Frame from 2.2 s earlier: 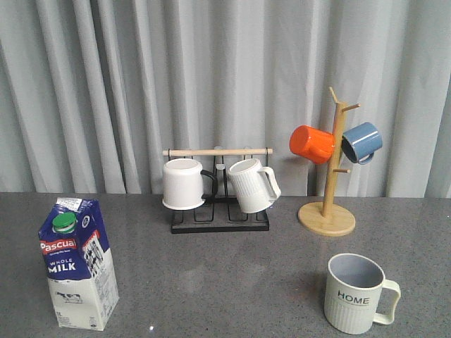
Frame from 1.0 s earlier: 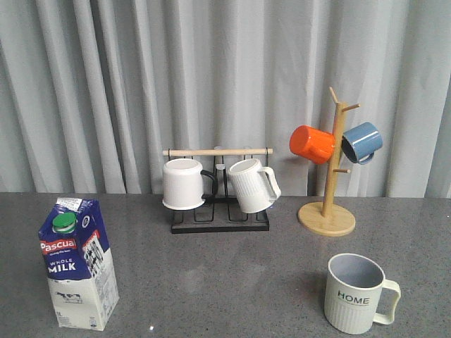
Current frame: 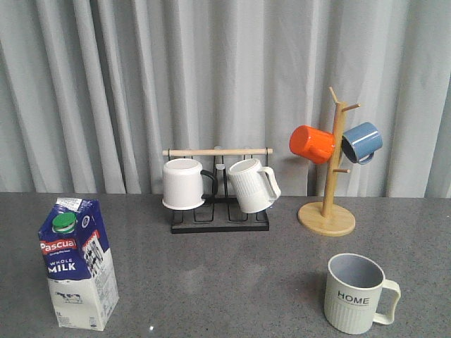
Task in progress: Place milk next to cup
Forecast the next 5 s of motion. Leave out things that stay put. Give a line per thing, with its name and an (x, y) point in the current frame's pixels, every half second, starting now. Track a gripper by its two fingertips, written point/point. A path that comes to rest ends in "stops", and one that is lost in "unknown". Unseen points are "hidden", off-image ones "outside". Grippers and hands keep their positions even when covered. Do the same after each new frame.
white HOME mug: (358, 293) (358, 293) (358, 293) (361, 292) (364, 291) (320, 283) (246, 271) (245, 285) (241, 291) stops
robot's right gripper: outside (438, 315)/outside (403, 324)/(435, 325) (396, 317)/(427, 318) (381, 305)/(401, 305) (369, 294)/(371, 293) (268, 268)/(269, 267) (264, 295)/(276, 290) (264, 298)/(284, 290) (270, 295)/(290, 287) (321, 331)/(322, 331)

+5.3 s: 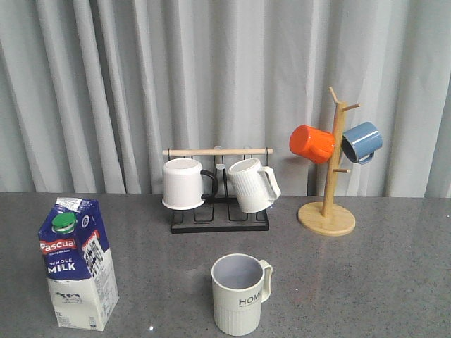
blue and white milk carton: (80, 264) (80, 264) (80, 264) (80, 264) (80, 264) (80, 265) (103, 243) (148, 235) (167, 253) (177, 270) (179, 269)
robot's left gripper: outside outside outside/(30, 156) (35, 205)/(72, 206) (50, 225)/(85, 224) (61, 241)/(89, 240) (79, 226)/(100, 224) (128, 202)/(148, 200) (155, 234)/(174, 234) (164, 240)/(184, 240) (160, 239)/(190, 241)

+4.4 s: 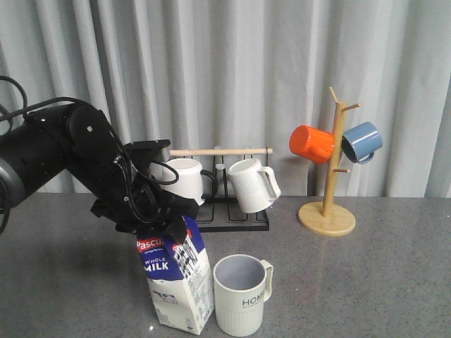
robot's left gripper: (164, 239)/(183, 240) (161, 239)/(189, 241) (155, 225)/(188, 226) (111, 141)/(138, 141) outside outside outside outside outside outside outside

